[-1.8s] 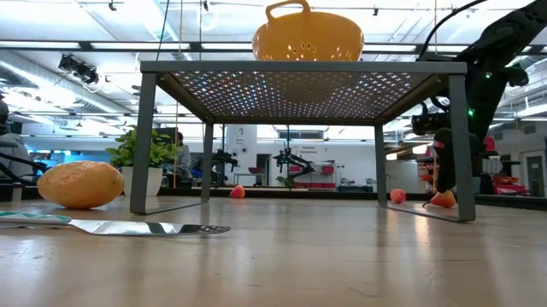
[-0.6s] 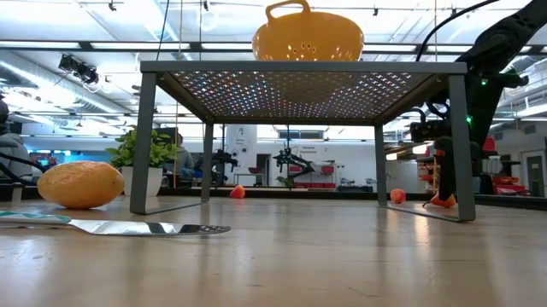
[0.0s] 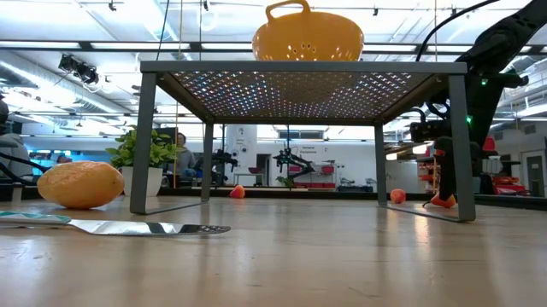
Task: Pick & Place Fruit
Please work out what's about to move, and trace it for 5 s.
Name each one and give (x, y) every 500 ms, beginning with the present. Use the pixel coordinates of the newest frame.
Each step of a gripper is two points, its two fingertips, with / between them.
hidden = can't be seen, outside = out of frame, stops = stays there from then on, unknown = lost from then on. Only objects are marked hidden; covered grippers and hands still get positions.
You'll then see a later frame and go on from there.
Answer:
red-orange pear: (443, 200) (443, 200) (439, 195) (434, 187) (427, 173) (415, 153) (403, 133) hidden hidden hidden (364, 44)
robot's right gripper: (448, 202)/(451, 200) (449, 201)/(451, 200) (445, 195)/(447, 194) (442, 192)/(444, 191) (429, 171)/(432, 171) (424, 162)/(428, 162) (403, 140)/(407, 141) (390, 104)/(394, 107) (382, 75)/(386, 78) (377, 65)/(380, 70) (368, 37)/(369, 45)

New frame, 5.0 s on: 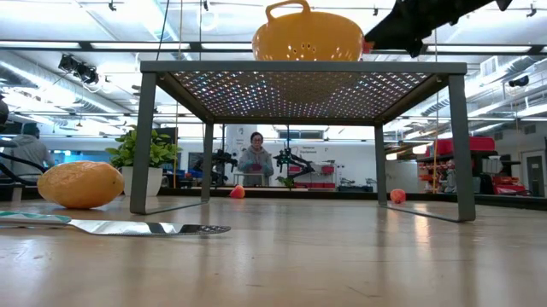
red-orange pear: (364, 44) (361, 16) (345, 14) (333, 13) hidden hidden hidden (311, 14) hidden hidden hidden
robot's right gripper: (368, 37)/(369, 45) (364, 9)/(364, 19) (351, 8)/(351, 18) (330, 12)/(331, 22) (318, 6)/(318, 18) outside/(318, 8) outside/(313, 6) (307, 1)/(306, 15) (307, 1)/(306, 15) (306, 1)/(307, 20) outside/(310, 9)

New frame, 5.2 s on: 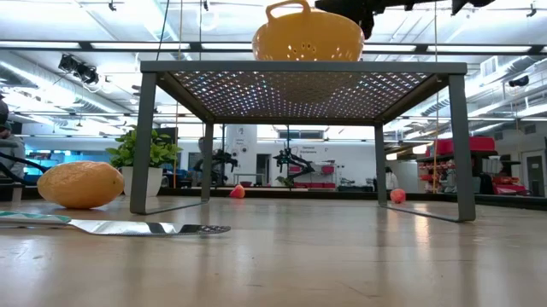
robot's left gripper: outside outside outside outside outside outside outside outside (210, 39)/(210, 39) (215, 50)/(215, 50) (218, 53)/(218, 53)
robot's right gripper: outside/(318, 3) outside outside outside (336, 2)/(336, 3) (335, 9)/(336, 9) (336, 16)/(336, 16) stops

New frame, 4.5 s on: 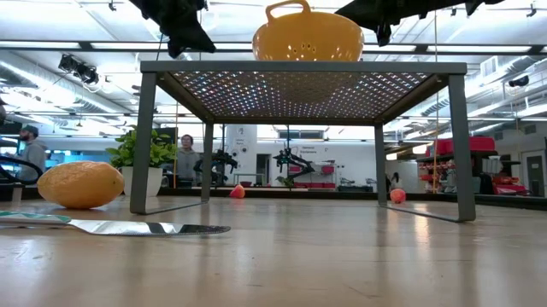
robot's left gripper: (215, 50)/(215, 50) (218, 53)/(218, 53) (239, 53)/(239, 53) (245, 53)/(245, 53) (245, 53)/(245, 53) (245, 53)/(245, 52) (250, 84)/(250, 84) (252, 106)/(252, 106) (248, 108)/(252, 106) (247, 120)/(256, 116) (242, 135)/(246, 136)
robot's right gripper: (336, 16)/(336, 16) (336, 16)/(336, 16) (336, 16)/(336, 16) (336, 13)/(336, 13) outside outside outside (369, 5)/(369, 5) (369, 6)/(369, 7) (369, 9)/(369, 9) (369, 11)/(369, 11)

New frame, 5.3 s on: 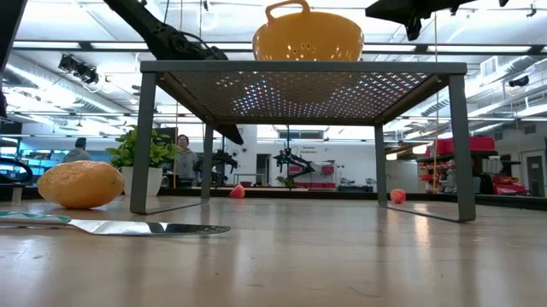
red strawberry-shaped fruit: (238, 192) (238, 192) (238, 192) (238, 192) (238, 192) (238, 192) (238, 192) (238, 191) (238, 175) (238, 149) hidden
robot's left gripper: (239, 142)/(242, 143) (239, 164)/(241, 165) (239, 175)/(241, 178) (242, 187)/(246, 189) (240, 194)/(242, 197) (239, 193)/(242, 197) (240, 194)/(241, 196) (240, 194)/(241, 196) (239, 177)/(241, 178) (240, 148)/(241, 148) (241, 133)/(242, 133)
robot's right gripper: (369, 11)/(369, 11) (369, 14)/(369, 14) (370, 17)/(370, 17) stops

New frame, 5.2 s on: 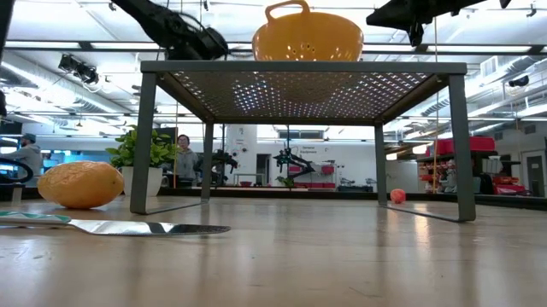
red strawberry-shaped fruit: hidden hidden hidden hidden hidden hidden (281, 3) (291, 14) (291, 14) hidden hidden
robot's left gripper: (243, 117)/(245, 117) (245, 96)/(246, 95) (256, 63)/(257, 60) (263, 42)/(263, 37) (277, 17)/(278, 8) outside (292, 4)/outside (305, 15)/(305, 3) (304, 17)/(305, 4) (302, 26)/(303, 2) (291, 16)/outside

